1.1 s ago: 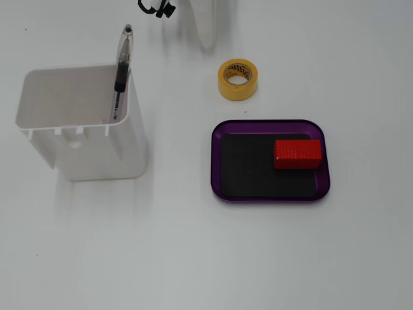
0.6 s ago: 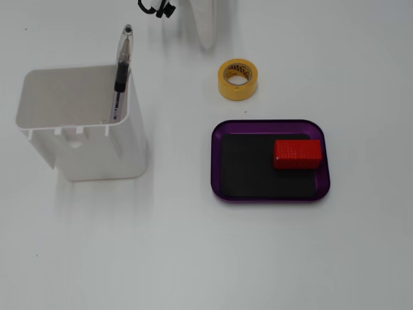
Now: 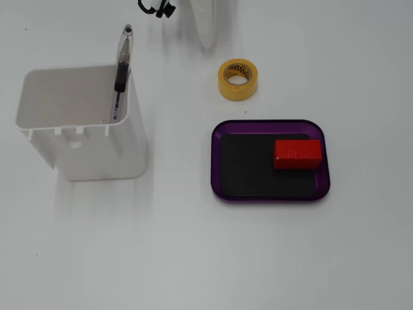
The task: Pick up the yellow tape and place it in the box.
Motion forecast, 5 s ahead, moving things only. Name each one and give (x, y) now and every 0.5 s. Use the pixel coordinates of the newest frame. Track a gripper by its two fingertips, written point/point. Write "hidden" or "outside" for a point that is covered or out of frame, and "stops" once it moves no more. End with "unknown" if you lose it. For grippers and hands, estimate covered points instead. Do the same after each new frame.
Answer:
white robot gripper: (207, 48)/(206, 44) (207, 48)/(206, 44) (207, 48)/(206, 44) (207, 48)/(206, 44) (207, 48)/(206, 44) (207, 48)/(206, 44) (207, 48)/(206, 44) (207, 49)/(206, 44) (207, 50)/(206, 45) (216, 52)/(214, 47) (227, 54)/(223, 48)

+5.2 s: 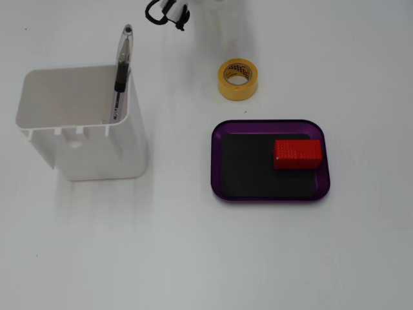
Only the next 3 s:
yellow tape roll: (237, 79) (237, 79) (237, 79) (237, 79) (240, 75) (251, 78) (259, 92)
white robot gripper: (231, 55)/(227, 49) (239, 62)/(233, 54) (240, 68)/(234, 60) (239, 74)/(234, 66) (240, 74)/(236, 66) (248, 76)/(244, 69) (256, 90)/(253, 82)

